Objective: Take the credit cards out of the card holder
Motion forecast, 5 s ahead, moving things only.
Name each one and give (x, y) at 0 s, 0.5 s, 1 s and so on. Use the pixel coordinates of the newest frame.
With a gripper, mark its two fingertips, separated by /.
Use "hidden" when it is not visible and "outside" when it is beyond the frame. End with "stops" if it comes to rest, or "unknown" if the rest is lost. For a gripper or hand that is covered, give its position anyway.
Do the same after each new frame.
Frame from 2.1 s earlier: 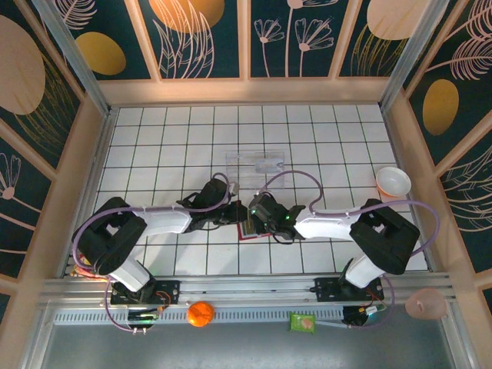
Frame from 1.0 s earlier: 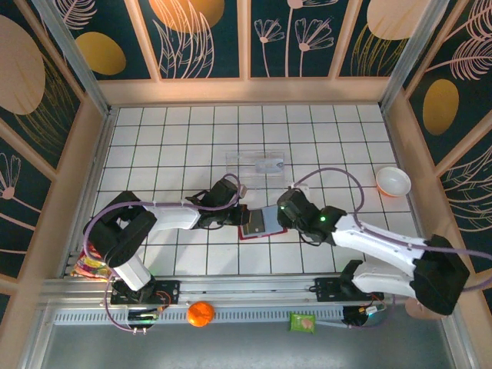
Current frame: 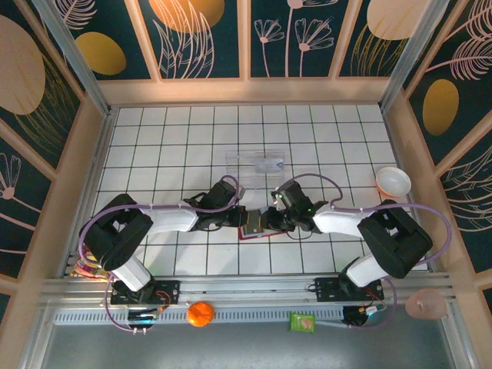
black credit card: (254, 221) (255, 221) (255, 221) (261, 222) (261, 221) (262, 220) (266, 212) (266, 189) (261, 174) (247, 174) (243, 172)
robot's left gripper: (246, 219)/(246, 219) (246, 219)/(246, 219) (246, 219)/(246, 219) (246, 219)/(246, 219) (245, 219)/(245, 219) (245, 219)/(245, 219) (245, 219)/(245, 219) (236, 194)/(244, 195) (237, 183)/(240, 184) stops
robot's right gripper: (261, 224)/(264, 224) (260, 224)/(262, 225) (262, 224)/(262, 224) (270, 225)/(271, 225) (266, 217)/(272, 219) (263, 220)/(267, 221) (276, 214)/(277, 214) (280, 195)/(280, 195) (267, 172)/(267, 172) (251, 175)/(251, 175) (249, 177)/(249, 177)

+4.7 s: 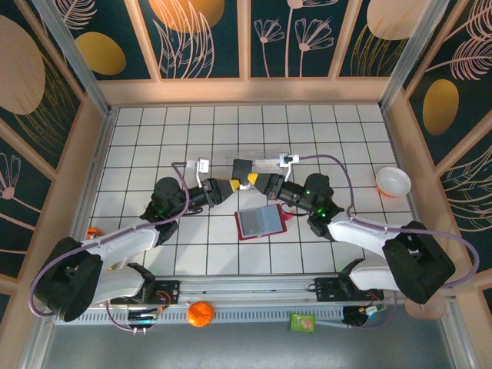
black credit card: (242, 174) (243, 171) (244, 168) (241, 159) (242, 163) hidden hidden hidden hidden hidden hidden
robot's left gripper: (236, 182)/(238, 182) (235, 182)/(237, 183) (238, 172)/(238, 172) (235, 158)/(235, 158) (237, 162)/(237, 162) (239, 169)/(239, 169) (237, 171)/(237, 171) (238, 169)/(238, 169) (233, 171)/(233, 171) stops
robot's right gripper: (250, 176)/(250, 176) (249, 179)/(249, 179) (254, 181)/(258, 181) (280, 182)/(284, 182) (292, 180)/(296, 181) stops

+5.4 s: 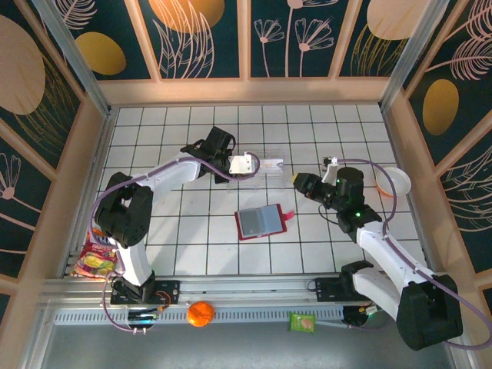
robot's left gripper: (236, 169)/(236, 173) (237, 158)/(238, 163) (222, 105)/(235, 116) (181, 145)/(208, 144) (185, 175)/(206, 172) (213, 206)/(223, 204) (215, 208)/(230, 207) (214, 209)/(228, 208) (225, 220)/(232, 219) (229, 223)/(236, 223) (230, 223)/(234, 223)
robot's right gripper: (293, 177)/(298, 180) (293, 177)/(298, 180) (266, 187)/(274, 187) (243, 220)/(252, 216) (245, 226)/(250, 222) (246, 221)/(247, 221) (243, 220)/(253, 216) (243, 227)/(250, 224) (244, 223)/(244, 223) stops

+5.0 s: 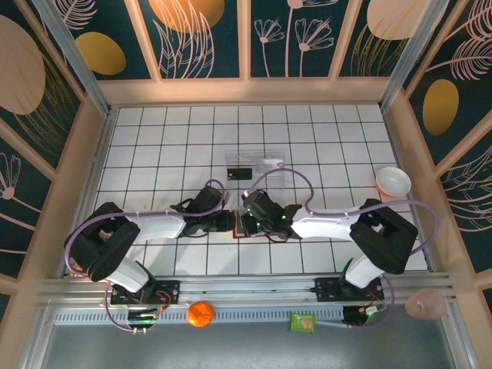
robot's left gripper: (230, 223)/(234, 223) (230, 223)/(235, 223) (230, 215)/(239, 215) (232, 214)/(240, 215) (240, 213)/(243, 214) (240, 217)/(242, 217) stops
robot's right gripper: (245, 221)/(245, 221) (269, 217)/(283, 218) (254, 212)/(259, 211) (267, 224)/(267, 224) (251, 213)/(256, 213) (247, 220)/(252, 220) (250, 221)/(254, 221) (250, 217)/(258, 217) (250, 215)/(256, 215) (254, 216)/(261, 217) (254, 218)/(259, 219)

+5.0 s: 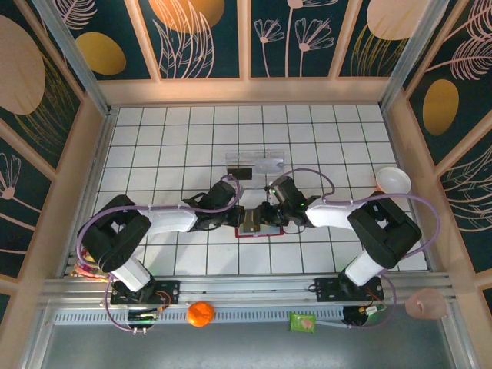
black credit card: (251, 221) (251, 220) (259, 213) (262, 198) (254, 186) (250, 185) (246, 178) (243, 169) (242, 170) (241, 170) hidden
robot's left gripper: (242, 216)/(242, 216) (242, 216)/(242, 216) (242, 217)/(242, 217) (236, 192)/(245, 193) (240, 188)/(243, 189) (241, 185)/(242, 186) (244, 177)/(244, 177) (237, 171)/(237, 171) (234, 172)/(234, 172) (236, 166)/(236, 166) (235, 173)/(235, 173)
robot's right gripper: (254, 218)/(259, 219) (257, 218)/(258, 218) (266, 214)/(266, 214) (267, 193)/(267, 193) (259, 183)/(259, 183) (254, 182)/(255, 182) (267, 182)/(268, 182) (286, 186)/(288, 186) (291, 185)/(292, 186) stops

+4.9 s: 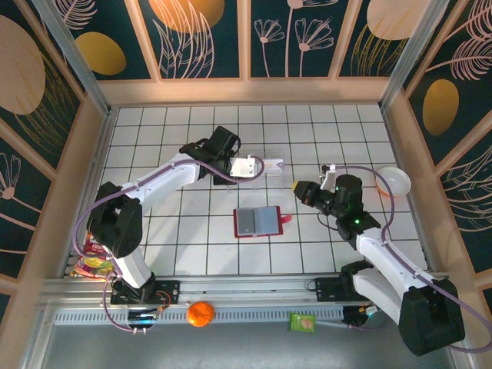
robot's left gripper: (235, 172)/(235, 172) (238, 172)/(238, 172) (239, 171)/(239, 171) (238, 173)/(238, 173) (237, 169)/(237, 173) (240, 146)/(242, 152) (185, 120)/(215, 121) (176, 165)/(200, 159) (185, 170)/(205, 165) (215, 199)/(223, 198) (230, 219)/(230, 219)
robot's right gripper: (293, 185)/(294, 186) (293, 186)/(294, 186) (293, 187)/(294, 187) (293, 186)/(294, 187) (293, 186)/(294, 187) (285, 187)/(289, 189) (239, 215)/(249, 211) (240, 227)/(248, 222) (242, 226)/(244, 225) (244, 220)/(244, 220) (241, 220)/(242, 219)

